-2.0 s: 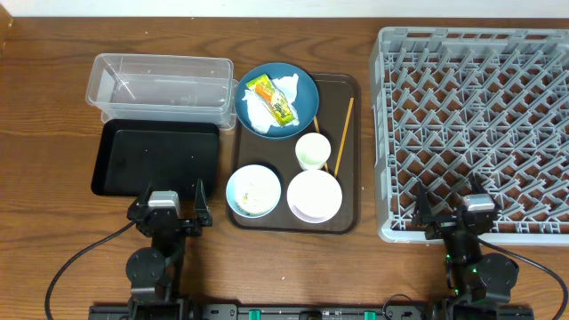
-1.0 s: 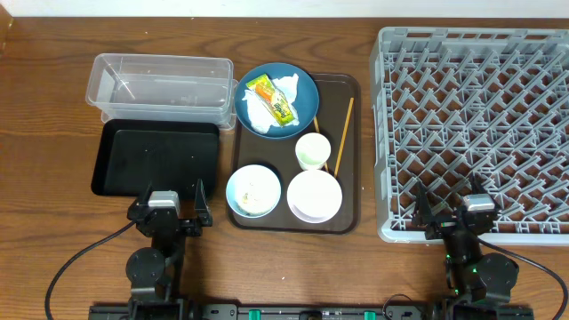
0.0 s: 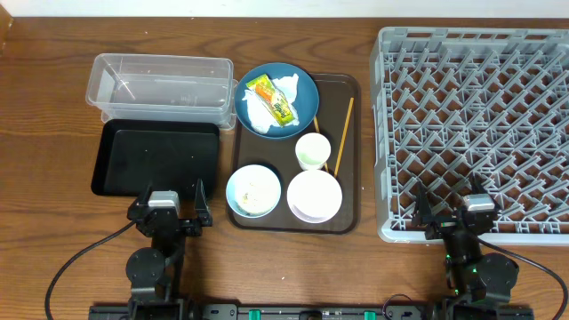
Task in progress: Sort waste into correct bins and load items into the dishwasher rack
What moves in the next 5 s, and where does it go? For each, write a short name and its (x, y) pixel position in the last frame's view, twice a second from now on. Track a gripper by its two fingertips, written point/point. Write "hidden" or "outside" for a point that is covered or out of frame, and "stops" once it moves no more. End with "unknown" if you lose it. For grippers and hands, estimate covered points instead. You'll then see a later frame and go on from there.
robot's left gripper: (154, 182)/(200, 181) (154, 182)/(200, 181) (153, 182)/(201, 181) (151, 176)/(200, 177) (139, 160)/(195, 165) (149, 93)/(205, 105) (186, 50)/(236, 63) (252, 62)/(292, 80) (249, 83)/(288, 81) (252, 98)/(290, 96) (256, 109)/(284, 107)
robot's right gripper: (420, 182)/(470, 178) (420, 182)/(470, 178) (421, 182)/(470, 178) (420, 178)/(472, 170) (423, 174)/(478, 163) (423, 136)/(476, 119) (425, 99)/(474, 89) (394, 107)/(442, 91) (391, 110)/(437, 95) stops

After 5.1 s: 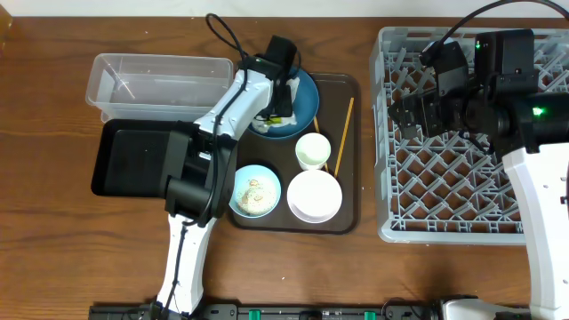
yellow snack wrapper: (271, 102) (271, 104) (231, 60) (194, 87) (198, 99) stops
crumpled white napkin: (274, 105) (275, 106) (238, 48) (196, 79) (193, 88) stops
white cup: (313, 151) (313, 151) (313, 151) (313, 151) (313, 151) (313, 151) (313, 151) (312, 150) (310, 149) (306, 132) (297, 92)
robot's left gripper: (259, 111)/(281, 110) (270, 113)/(271, 113) (226, 56)/(227, 56) (185, 90)/(204, 82) (173, 86)/(204, 75) (221, 97)/(256, 98) (283, 138)/(310, 148) (285, 141)/(302, 145) (292, 145)/(299, 146) (293, 137)/(294, 137) (285, 99)/(285, 99)
robot's right gripper: (391, 111)/(436, 96) (391, 110)/(435, 96) (391, 110)/(435, 96) (391, 109)/(436, 95) (390, 110)/(436, 95) (389, 108)/(435, 93) (389, 108)/(435, 93) (389, 108)/(435, 93) (390, 108)/(434, 93) (390, 102)/(432, 92) (343, 87)/(362, 73)

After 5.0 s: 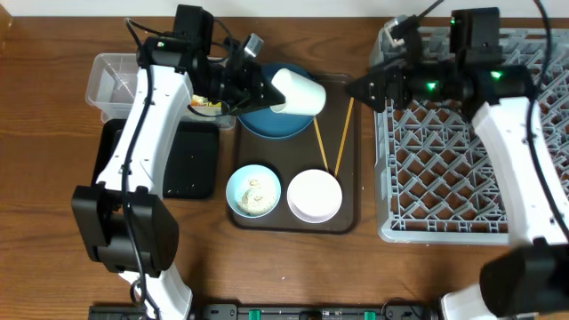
white cup: (297, 92) (311, 83) (311, 81) (311, 80) (340, 76) (389, 71) (442, 122) (454, 166) (449, 175) (437, 182) (433, 183)
robot's left gripper: (285, 99)/(285, 99) (299, 90)/(299, 89) (301, 88)/(301, 87) (301, 87)/(301, 87) (300, 89)/(302, 85) (294, 94)/(299, 90) (253, 110)/(263, 108) (238, 110)/(250, 109) stops
robot's right gripper: (343, 87)/(362, 73) (337, 96)/(335, 75) (318, 103)/(313, 77) (318, 95)/(314, 75) (331, 85)/(328, 69) (395, 80)/(410, 83) (450, 133)/(476, 140) (446, 161)/(473, 168) (443, 168)/(468, 173) (428, 171)/(463, 179) (432, 150)/(477, 160)

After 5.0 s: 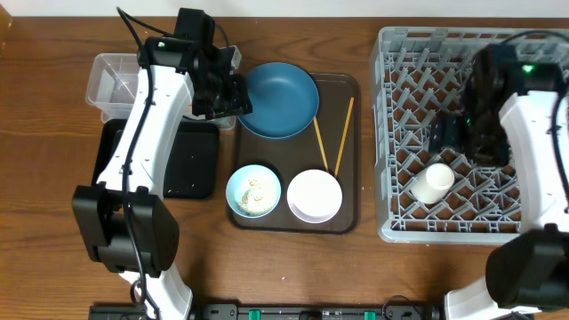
robot's left gripper: (236, 110)/(251, 109) (231, 109)/(250, 107) (239, 131)/(262, 131) (258, 143)/(276, 142) (264, 159)/(282, 156) (268, 168)/(288, 166) (268, 166)/(288, 165) (271, 178)/(280, 177) (275, 179)/(280, 179) (271, 184)/(279, 183) (271, 184)/(279, 184)
robot's right gripper: (432, 150)/(477, 160) (430, 111)/(479, 121) (429, 99)/(478, 109) (429, 99)/(478, 109) stops

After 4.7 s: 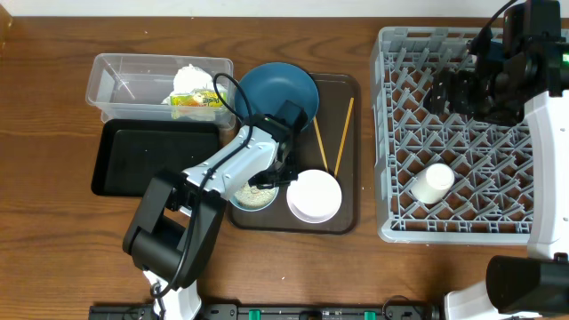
light blue bowl: (252, 185) (251, 186) (248, 184) (248, 179) (247, 173) (222, 161) (190, 146) (171, 136) (163, 130) (162, 130) (159, 129)
rice: (253, 188) (252, 188) (250, 187) (249, 182) (249, 178) (220, 169) (185, 159) (168, 161) (164, 169) stops
robot's left gripper: (271, 184)/(279, 183) (271, 184)/(279, 183) (274, 183)/(275, 183) (276, 178)/(277, 177) (275, 175)/(275, 174) (235, 141)/(236, 140) (185, 126)/(185, 126) (171, 117)/(171, 116) (155, 113)/(154, 112) (149, 111)/(149, 110) (146, 110)/(145, 109)

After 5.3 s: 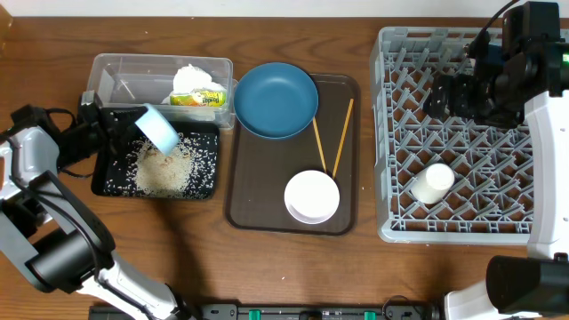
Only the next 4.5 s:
light blue bowl: (156, 129) (204, 135) (252, 159) (260, 170) (260, 168) (260, 167) (260, 167) (258, 167) (260, 166) (307, 115)
robot's left gripper: (147, 110)/(147, 110) (222, 122)/(222, 122) (280, 156)/(281, 156) (274, 165)/(288, 165) (270, 157)/(287, 157) (193, 136)/(216, 129) (160, 141)/(182, 130) (158, 143)/(184, 130) (153, 145)/(189, 127) (152, 146)/(190, 127)
robot's right gripper: (425, 107)/(474, 115) (425, 108)/(474, 116) (425, 108)/(474, 116) (425, 108)/(474, 116) (419, 103)/(466, 110) (315, 95)/(352, 88) (279, 146)/(300, 142) (281, 160)/(289, 159) (283, 161)/(283, 161) (309, 106)/(309, 106)

